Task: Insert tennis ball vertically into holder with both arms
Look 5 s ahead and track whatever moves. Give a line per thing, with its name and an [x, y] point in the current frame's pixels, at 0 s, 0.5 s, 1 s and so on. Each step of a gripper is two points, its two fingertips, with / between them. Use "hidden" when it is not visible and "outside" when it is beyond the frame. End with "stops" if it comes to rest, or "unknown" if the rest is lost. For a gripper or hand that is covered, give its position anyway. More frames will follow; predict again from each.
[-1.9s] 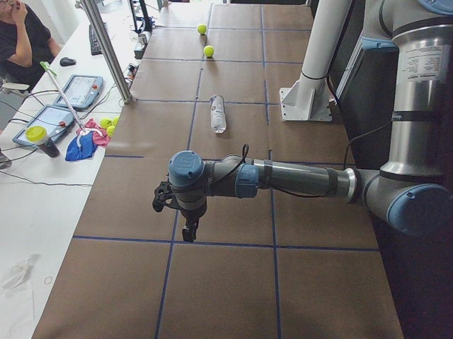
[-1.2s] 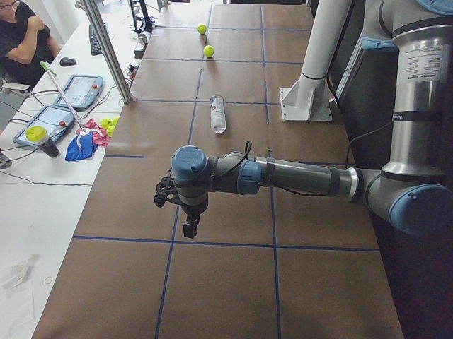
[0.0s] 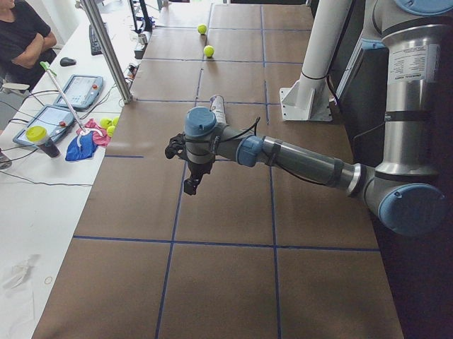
robot's left gripper: [193, 193]/[207, 174] [191, 152]/[207, 139] [199, 115]/[215, 106] [204, 104]/[220, 99] [211, 97]/[228, 95] [210, 94]/[226, 94] [208, 93]/[225, 94] [212, 97]/[228, 98] [209, 100]/[225, 101] [209, 104]/[224, 105] [210, 106]/[225, 107]

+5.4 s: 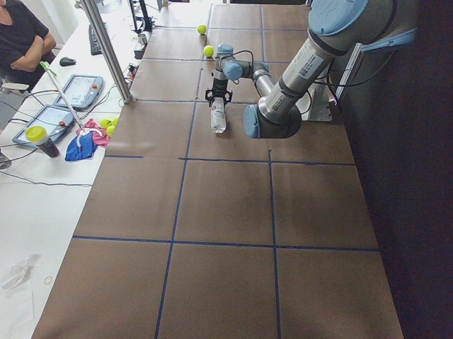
clear tennis ball can: [218, 114] [212, 106] [208, 91] [205, 73] [207, 74] [208, 77] [210, 80] [211, 81] stops
robot's left gripper: [210, 107]/[224, 108] [207, 101]/[218, 103] [199, 77]/[210, 78] [194, 56]/[204, 54] [193, 52]/[203, 48] [198, 62]/[207, 57] [202, 72]/[211, 66] stops
robot's right gripper: [235, 4]/outside [235, 4]/outside [234, 4]/[232, 0] [230, 6]/[227, 2] [217, 9]/[214, 5] [207, 18]/[206, 12] [207, 28]/[205, 21] [211, 40]/[210, 33] [212, 49]/[210, 42] [211, 56]/[210, 48] [211, 58]/[210, 50]

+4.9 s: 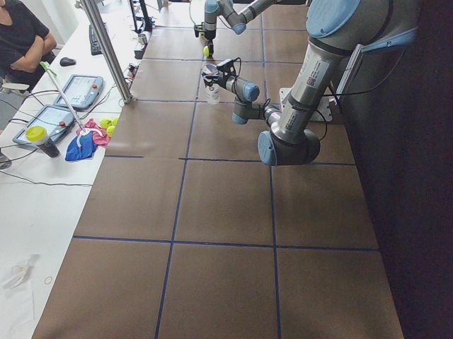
yellow tennis ball: [209, 51] [208, 46] [207, 42] [207, 41] [209, 49] [210, 57] [211, 60] [212, 66] [213, 78] [215, 93] [216, 100]
robot's right gripper: [211, 58]/[210, 50] [210, 58]/[208, 52] [206, 52]/[205, 48] [206, 43]/[207, 42] [209, 52]/[211, 52] [208, 63]/[210, 62] [209, 66]/[211, 65] [209, 66]/[212, 63] [208, 57]/[211, 55] [202, 39]/[205, 37] [200, 31]/[200, 25]

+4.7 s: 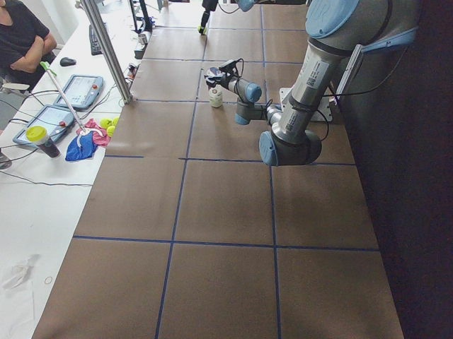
yellow tennis ball: [202, 29] [202, 29] [202, 29] [202, 29] [201, 28] [198, 25] [196, 23] [196, 22] [207, 26] [210, 39] [211, 52]
robot's right gripper: [201, 35]/[203, 30] [198, 27]/[197, 20] [198, 28]/[197, 20] [201, 33]/[198, 25] [203, 36]/[200, 28] [204, 36]/[201, 28] [203, 35]/[200, 29] [196, 24]/[195, 19] [206, 31]/[208, 28] [211, 52]/[214, 50] [208, 62]/[212, 60]

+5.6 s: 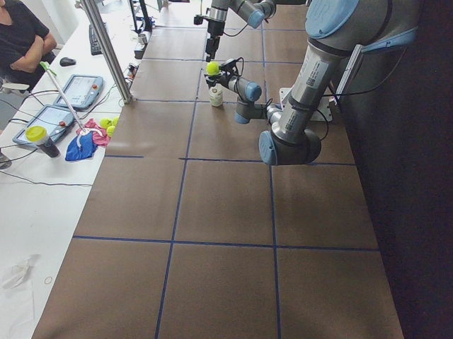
yellow tennis ball: [213, 69] [215, 82] [216, 92] [216, 92] [216, 92] hidden hidden hidden [216, 92] stops
robot's left gripper: [205, 76]/[216, 69] [205, 75]/[216, 69] [205, 75]/[217, 69] [205, 72]/[218, 65] [206, 64]/[220, 56] [195, 76]/[208, 67] [173, 109]/[185, 100] [166, 146]/[177, 134] [165, 178]/[173, 161] [178, 222]/[184, 200] [196, 242]/[197, 215]
robot's right gripper: [209, 64]/[213, 61] [208, 62]/[213, 59] [201, 50]/[207, 48] [197, 32]/[202, 30] [195, 23]/[199, 20] [198, 15]/[199, 10] [200, 9]/[199, 3] [206, 6]/[205, 1] [216, 8]/[217, 3] [221, 9]/[221, 4] [224, 9]/[224, 4]

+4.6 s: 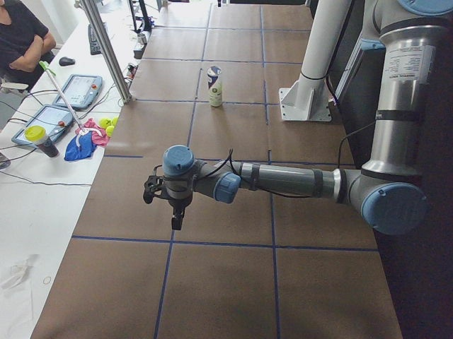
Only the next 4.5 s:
robot's left gripper: [180, 227]/[185, 204] [200, 242]/[199, 216] [212, 246]/[210, 220] [212, 245]/[212, 220] [209, 243]/[211, 218] [209, 235]/[212, 210] stops

